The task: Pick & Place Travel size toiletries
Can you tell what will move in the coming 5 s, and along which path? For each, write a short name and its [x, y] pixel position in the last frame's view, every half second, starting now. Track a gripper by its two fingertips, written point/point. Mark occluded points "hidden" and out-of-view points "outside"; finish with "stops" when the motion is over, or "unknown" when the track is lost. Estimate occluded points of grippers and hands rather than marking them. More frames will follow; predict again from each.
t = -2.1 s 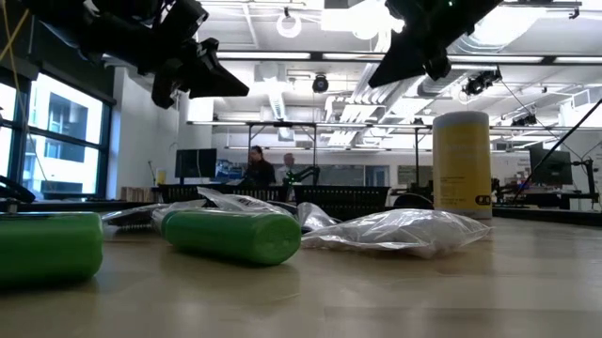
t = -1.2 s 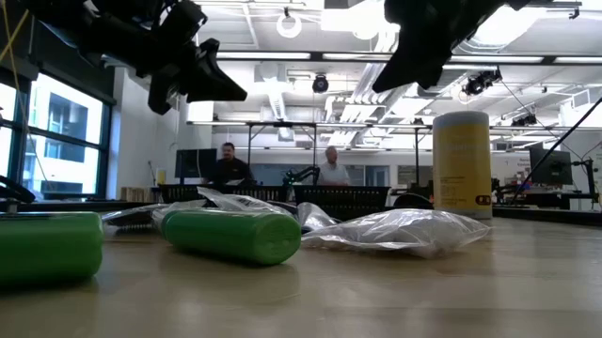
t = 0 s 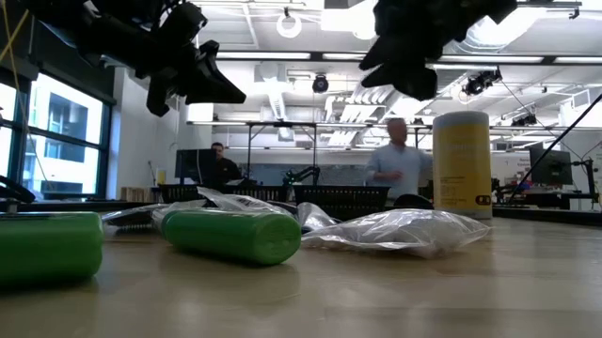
robot's left gripper: [245, 100]/[245, 100] [245, 99]/[245, 99] [244, 99]/[244, 99] [240, 108]/[240, 108] [237, 113]/[237, 113] [236, 114]/[236, 114] [238, 112]/[238, 112] [228, 92]/[228, 92] [224, 98]/[224, 98] stops
robot's right gripper: [358, 67]/[361, 83] [334, 1]/[337, 42] outside outside/[279, 10] [273, 36]/[294, 70] [267, 46]/[288, 76] [276, 69]/[298, 98] [273, 123]/[298, 145] [286, 166]/[321, 188] [286, 165]/[323, 188] [285, 163]/[316, 182]

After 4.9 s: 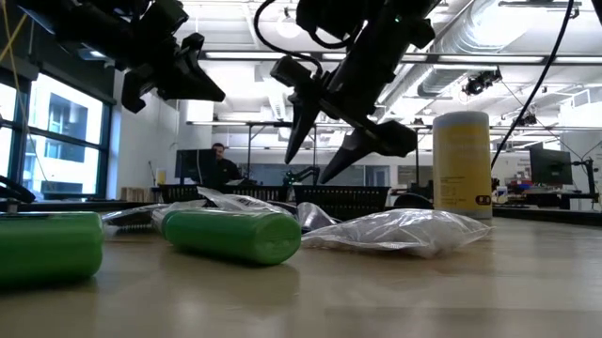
small silver tube: [318, 219] [319, 219] [319, 219] [321, 217] [324, 212] [324, 179] [332, 119] [348, 158] [343, 178] hidden hidden
robot's left gripper: [224, 98]/[224, 98] [224, 99]/[224, 99] [224, 98]/[224, 98] [223, 100]/[223, 100] [223, 100]/[223, 100] [223, 100]/[223, 100] [225, 98]/[225, 98] [229, 89]/[229, 89] [230, 85]/[230, 85] [234, 77]/[234, 77] [231, 87]/[231, 87]
robot's right gripper: [285, 163]/[316, 183] [287, 164]/[318, 183] [277, 201]/[310, 219] [295, 219]/[318, 229] [296, 218]/[316, 226] [288, 158]/[304, 168] [315, 101]/[325, 105] [320, 153]/[327, 153] [314, 167]/[321, 167] [315, 120]/[323, 124] [340, 93]/[344, 101]

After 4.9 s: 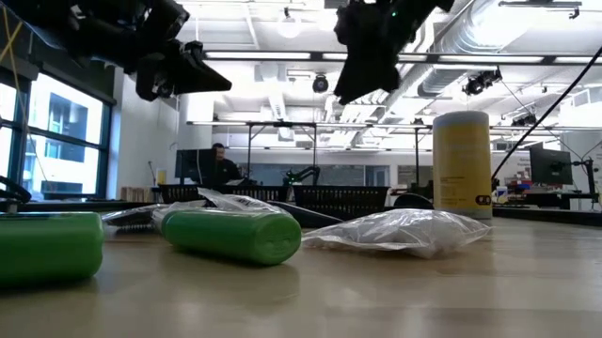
robot's right gripper: [334, 95]/[339, 103] [370, 82]/[372, 85] [405, 66]/[406, 68] [455, 79]/[457, 81] [474, 136]/[481, 142] [454, 140]/[481, 168] [512, 224]/[531, 243] [592, 223]/[585, 225] [516, 205]/[516, 205] [455, 184]/[457, 187] [419, 147]/[442, 192]

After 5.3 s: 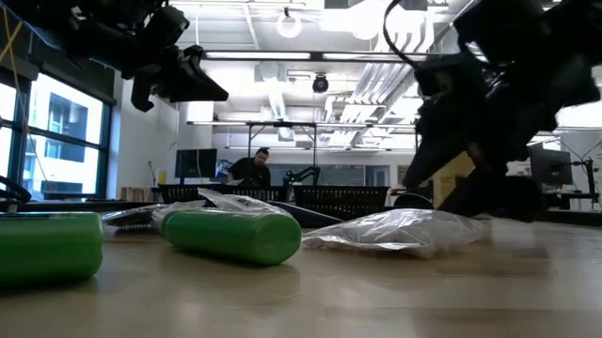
clear plastic bag with white contents: [400, 233] [396, 233] [392, 233] [396, 206] [361, 114] [347, 98] [332, 99] [322, 127] [330, 159] [333, 171] [335, 184]
robot's right gripper: [403, 188]/[426, 226] [351, 204]/[373, 241] [375, 233]/[386, 248] [368, 225]/[368, 226] [339, 108]/[339, 109] [339, 76]/[339, 76] [347, 76]/[347, 76] [322, 114]/[322, 114] [329, 144]/[329, 144] [328, 163]/[329, 163] [322, 144]/[331, 144]

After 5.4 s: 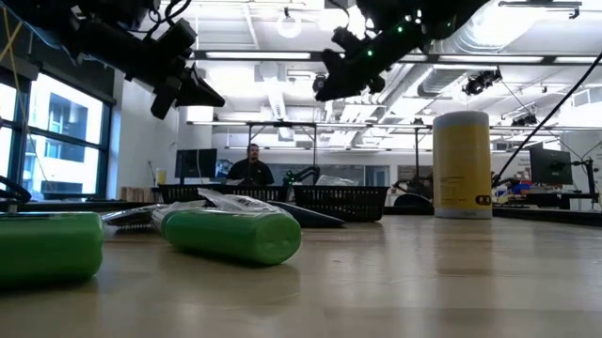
robot's left gripper: [224, 104]/[224, 104] [228, 100]/[228, 100] [226, 104]/[226, 104] [227, 101]/[227, 101] [227, 102]/[227, 102] [226, 103]/[226, 103] [227, 101]/[227, 101] [227, 100]/[227, 100] [212, 80]/[212, 80] [199, 76]/[199, 76] [190, 74]/[190, 74]
robot's right gripper: [314, 98]/[318, 99] [305, 93]/[305, 93] [299, 76]/[299, 76] [299, 67]/[299, 67] [317, 110]/[317, 110] [305, 138]/[305, 138] [313, 152]/[313, 152] [312, 152]/[312, 152] [305, 142]/[305, 142] [300, 130]/[300, 130] [302, 135]/[302, 135]

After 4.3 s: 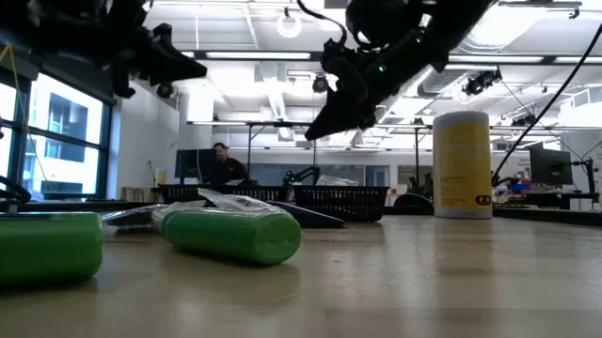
robot's left gripper: [206, 73]/[206, 73] [191, 76]/[191, 76] [190, 73]/[190, 73] [190, 75]/[190, 75] [189, 76]/[189, 76] [189, 79]/[189, 79] stops
robot's right gripper: [303, 136]/[303, 136] [303, 133]/[303, 133] [284, 104]/[284, 104] [291, 160]/[291, 160] [289, 160]/[290, 162] [268, 150]/[273, 154] [261, 173]/[265, 175] [275, 189]/[276, 191] [275, 190]/[276, 191] [273, 189]/[274, 190] [270, 208]/[271, 208]

